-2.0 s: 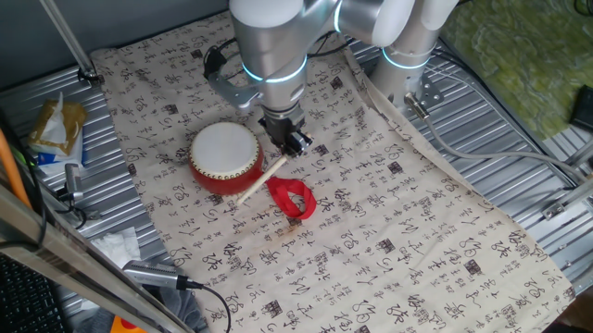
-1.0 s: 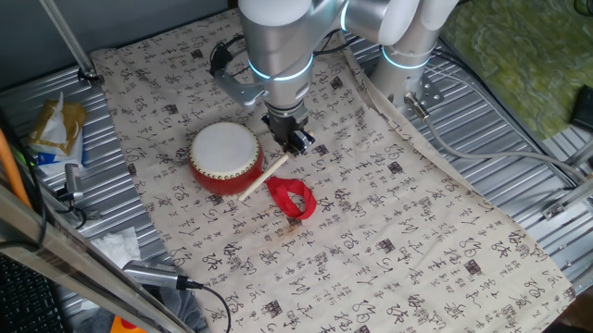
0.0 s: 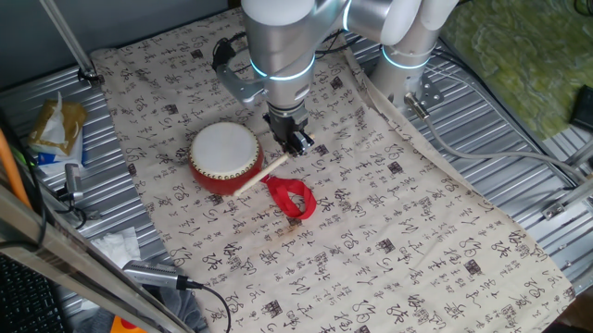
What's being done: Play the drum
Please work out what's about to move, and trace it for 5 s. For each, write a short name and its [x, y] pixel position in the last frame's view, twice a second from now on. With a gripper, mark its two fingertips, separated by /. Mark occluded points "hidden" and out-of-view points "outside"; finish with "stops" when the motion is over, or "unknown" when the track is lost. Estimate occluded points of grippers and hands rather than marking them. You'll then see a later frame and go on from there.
wooden drumstick: [274, 165] [274, 165] [274, 165] [274, 163] [274, 155] [270, 142] [265, 132] [262, 127] [259, 124] stops
gripper: [291, 154]/[288, 151] [291, 155]/[288, 151] [291, 154]/[288, 150] [292, 153]/[288, 150] [292, 145]/[289, 142] [288, 134]/[285, 131] [282, 122]/[279, 119] [278, 117]/[275, 114] [277, 114]/[273, 111] [273, 112]/[269, 110] [270, 112]/[267, 109]

